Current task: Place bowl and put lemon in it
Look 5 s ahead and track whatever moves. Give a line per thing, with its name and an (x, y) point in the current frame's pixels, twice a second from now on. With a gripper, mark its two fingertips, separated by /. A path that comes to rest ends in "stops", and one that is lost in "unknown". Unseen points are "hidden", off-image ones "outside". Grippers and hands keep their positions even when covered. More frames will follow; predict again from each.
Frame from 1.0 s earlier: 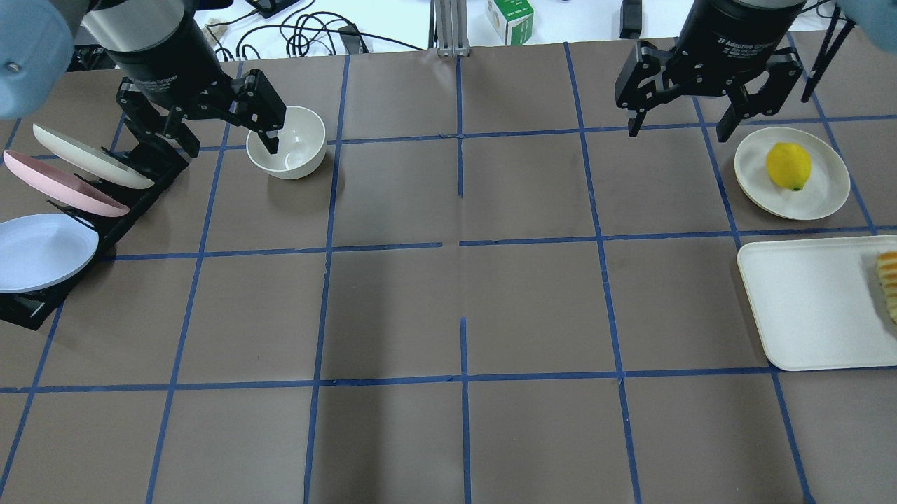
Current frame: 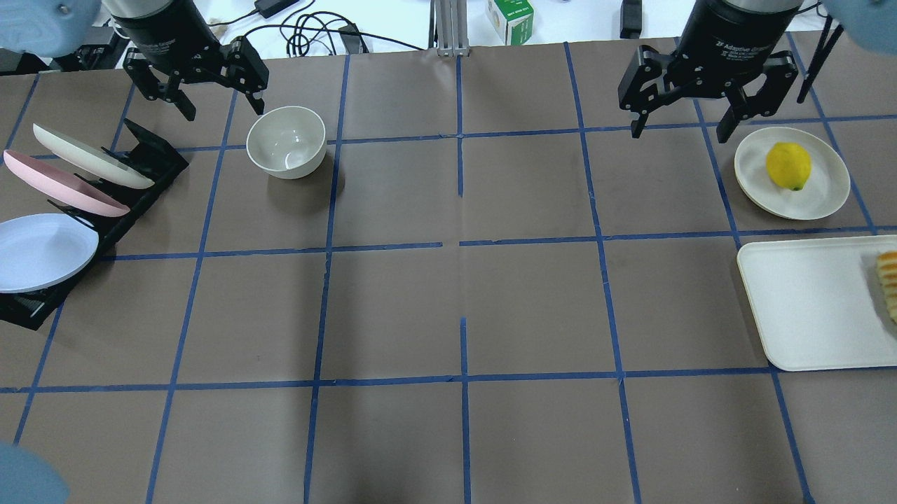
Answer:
white bowl: (286, 143) (286, 143) (286, 143) (286, 143) (290, 141) (328, 142) (398, 168) (451, 199) (463, 209) (464, 223) (458, 223)
yellow lemon: (788, 165) (788, 165) (788, 165) (788, 165) (788, 165) (788, 165) (789, 166) (794, 164) (789, 141) (722, 125) (626, 131)
robot's left gripper: (198, 116)/(259, 110) (212, 110)/(262, 106) (225, 134)/(269, 130) (239, 149)/(279, 144) (262, 151)/(266, 151) (285, 146)/(285, 146) (370, 178)/(370, 178) (415, 211)/(415, 211) (427, 218)/(427, 218) (426, 228)/(427, 227) (371, 209)/(410, 205)
robot's right gripper: (638, 133)/(716, 138) (698, 103)/(768, 109) (730, 111)/(793, 110) (759, 121)/(816, 117) (769, 139)/(821, 135) (775, 154)/(825, 151) (767, 163)/(816, 161) (778, 165)/(810, 163) (780, 143)/(816, 142) (702, 123)/(741, 123) (603, 130)/(643, 131)

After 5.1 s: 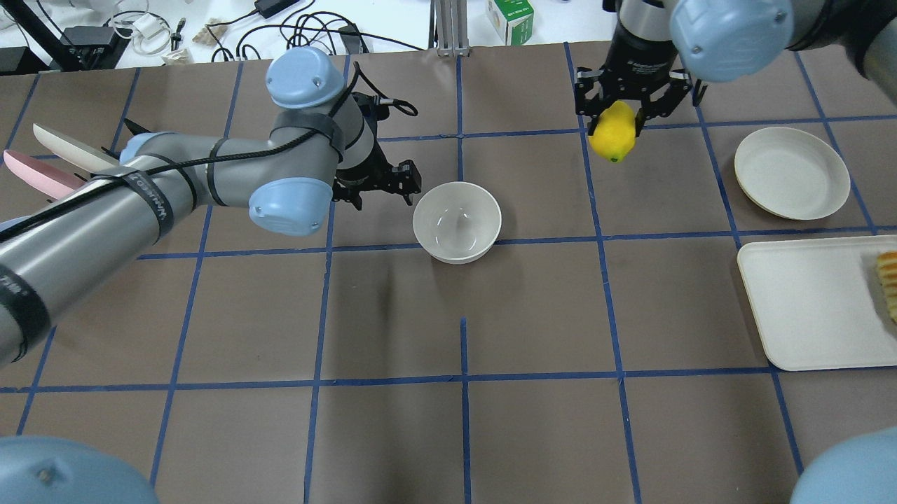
yellow lemon: (612, 132) (535, 161) (484, 197) (457, 228) stops
robot's left gripper: (361, 204)/(406, 200) (284, 173)/(345, 171) (221, 161)/(294, 163) (210, 160)/(280, 161) (210, 156)/(280, 158) (205, 153)/(276, 156) (202, 152)/(274, 154) (206, 157)/(277, 159) stops
robot's right gripper: (589, 133)/(629, 134) (506, 156)/(544, 158) (447, 190)/(481, 193) (443, 227)/(476, 229) (439, 238)/(471, 241) (438, 229)/(477, 232) (441, 212)/(492, 218) (512, 168)/(570, 177) (585, 172)/(656, 173) (623, 177)/(698, 177) (640, 175)/(716, 175)

